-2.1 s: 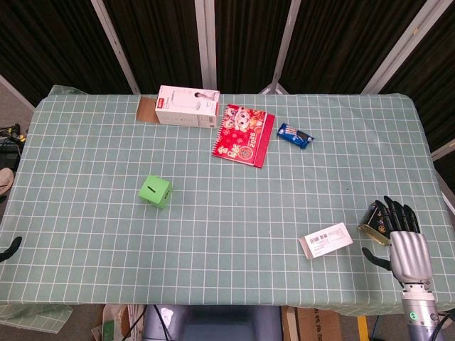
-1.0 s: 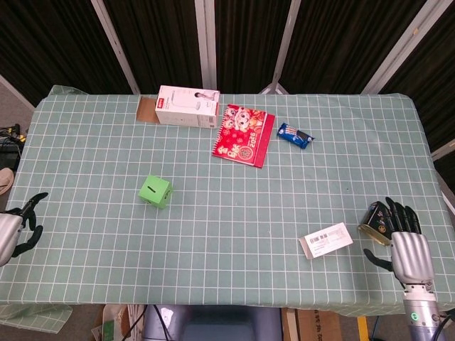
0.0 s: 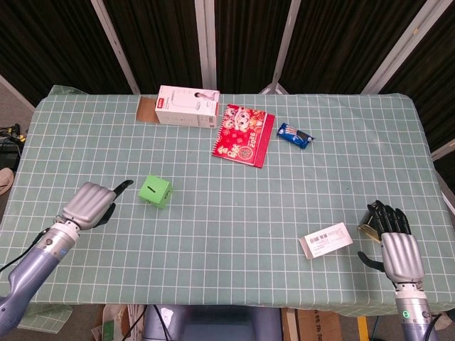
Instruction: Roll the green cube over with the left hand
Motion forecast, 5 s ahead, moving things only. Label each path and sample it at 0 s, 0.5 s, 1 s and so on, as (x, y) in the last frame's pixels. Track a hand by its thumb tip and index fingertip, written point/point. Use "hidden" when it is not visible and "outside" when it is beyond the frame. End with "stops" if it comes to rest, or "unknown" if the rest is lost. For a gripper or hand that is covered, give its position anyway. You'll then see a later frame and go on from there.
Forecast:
green cube: (156, 192) (156, 192) (156, 192) (155, 192) (153, 190) (149, 188) (145, 185) (142, 185) (139, 186) (137, 186) (134, 186)
left robot hand: (114, 204)/(132, 182) (146, 201)/(163, 182) (160, 203)/(175, 184) (157, 205)/(171, 187) (153, 204)/(166, 186) (149, 200)/(161, 180) (143, 193)/(154, 172) (138, 191)/(148, 170) (130, 191)/(140, 170) (122, 189)/(131, 169) (118, 187)/(128, 167)

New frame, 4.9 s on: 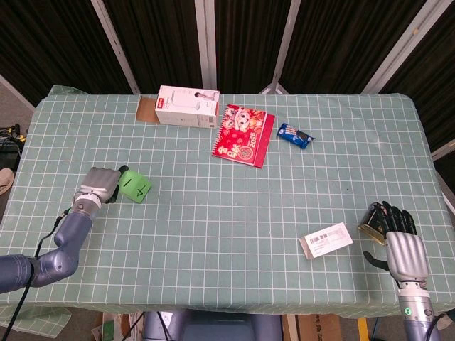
left robot hand: (117, 188)/(127, 168) (121, 184)/(131, 165) (126, 183)/(135, 164) (124, 184)/(132, 166) (119, 183)/(127, 166) (110, 183)/(119, 166) (114, 180)/(122, 163) (117, 182)/(126, 166) (117, 184)/(127, 169) (108, 189)/(118, 174) (106, 194)/(117, 179)
right robot hand: (365, 252)/(375, 206) (361, 252)/(370, 205) (361, 252)/(370, 205) (361, 252)/(370, 206) (359, 252)/(369, 206) (358, 253)/(367, 207) stops

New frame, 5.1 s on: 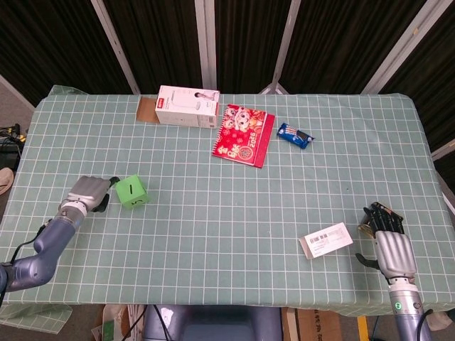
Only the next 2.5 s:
green cube: (132, 192) (134, 197) (142, 200) (151, 203) (155, 205) (156, 205)
left robot hand: (107, 195)/(119, 180) (105, 205)/(117, 189) (113, 211)/(126, 197) (122, 218)/(135, 203) (118, 219)/(132, 204) (78, 218)/(84, 190)

